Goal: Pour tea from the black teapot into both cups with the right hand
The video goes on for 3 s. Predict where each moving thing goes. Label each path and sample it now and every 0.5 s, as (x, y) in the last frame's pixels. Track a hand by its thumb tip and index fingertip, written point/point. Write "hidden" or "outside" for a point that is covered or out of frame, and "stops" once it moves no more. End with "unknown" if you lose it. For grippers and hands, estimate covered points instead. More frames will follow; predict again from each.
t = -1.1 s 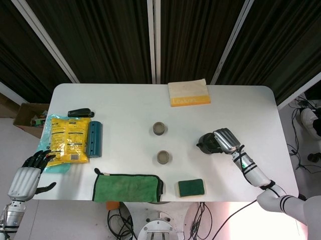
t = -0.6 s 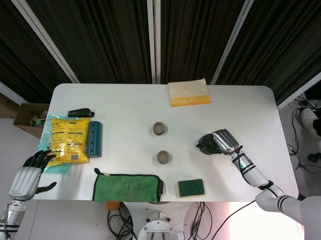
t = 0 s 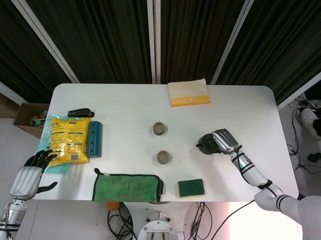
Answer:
right robot hand: (205, 146)/(211, 140) (206, 146)/(211, 140) (206, 147)/(211, 140) (205, 148)/(210, 138) (203, 150)/(208, 138) (203, 151)/(207, 137) (207, 151)/(204, 122)

